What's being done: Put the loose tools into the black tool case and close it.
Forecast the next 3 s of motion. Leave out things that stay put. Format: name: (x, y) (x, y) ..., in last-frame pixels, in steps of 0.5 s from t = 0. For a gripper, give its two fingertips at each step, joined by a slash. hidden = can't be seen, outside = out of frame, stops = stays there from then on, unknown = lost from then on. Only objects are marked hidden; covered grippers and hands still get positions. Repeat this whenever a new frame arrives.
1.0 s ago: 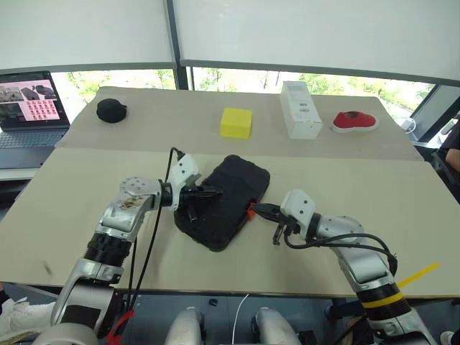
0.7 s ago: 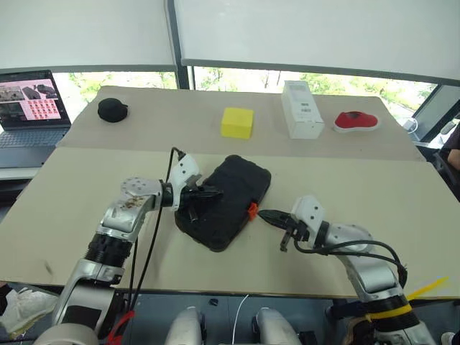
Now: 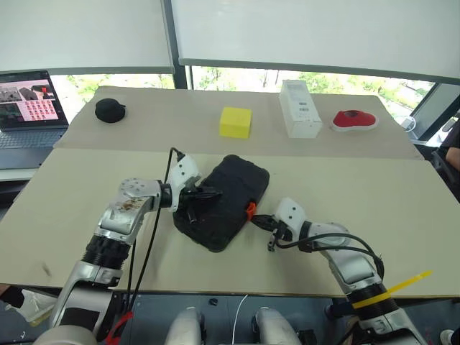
left gripper: (221, 191)/(221, 193) (222, 192)/(223, 194) (222, 193)/(223, 196) (222, 194)/(223, 197) (222, 195)/(224, 197) (203, 193)/(211, 203) (188, 191)/(201, 208)
right gripper: (251, 218)/(251, 220) (253, 218)/(253, 220) (251, 219)/(251, 220) (250, 219)/(250, 220) (249, 218)/(249, 219) (264, 211)/(261, 222) (276, 206)/(270, 225)

